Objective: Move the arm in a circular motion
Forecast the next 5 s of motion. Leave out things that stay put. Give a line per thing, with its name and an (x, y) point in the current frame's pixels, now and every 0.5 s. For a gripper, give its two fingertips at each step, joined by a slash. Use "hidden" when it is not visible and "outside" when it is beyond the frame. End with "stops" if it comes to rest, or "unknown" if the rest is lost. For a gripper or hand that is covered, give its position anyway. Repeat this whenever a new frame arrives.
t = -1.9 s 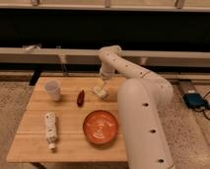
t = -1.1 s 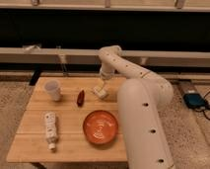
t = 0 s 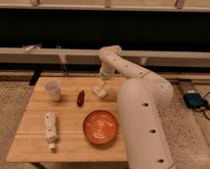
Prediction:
robot's right gripper: (109, 82)/(99, 93) (110, 82)/(99, 93) (111, 77)/(100, 87) (108, 75)/(99, 86) (90, 67)/(83, 80) (77, 66)/(73, 81) (67, 73)/(66, 90) (64, 79)/(65, 97) (74, 85)/(74, 104) (90, 90)/(87, 110) (107, 89)/(100, 107)

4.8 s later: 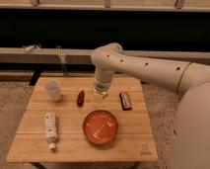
robot's right gripper: (102, 91)/(96, 110) (111, 85)/(104, 101) (107, 76)/(100, 91) (88, 72)/(83, 88) (70, 78)/(68, 96) (68, 88)/(70, 109) (84, 95)/(85, 116) (84, 95)/(84, 116) (75, 96)/(78, 119) (69, 113)/(74, 142) (96, 123)/(99, 154)

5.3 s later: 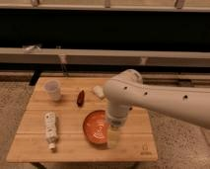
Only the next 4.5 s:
robot's right gripper: (112, 120)/(113, 147) (129, 110)/(128, 133) (132, 99)/(130, 119) (118, 88)/(116, 106) (100, 77)/(100, 94) (78, 73)/(81, 90) (54, 80)/(62, 99) (32, 94)/(45, 115) (24, 119)/(43, 145) (48, 131)/(66, 160)

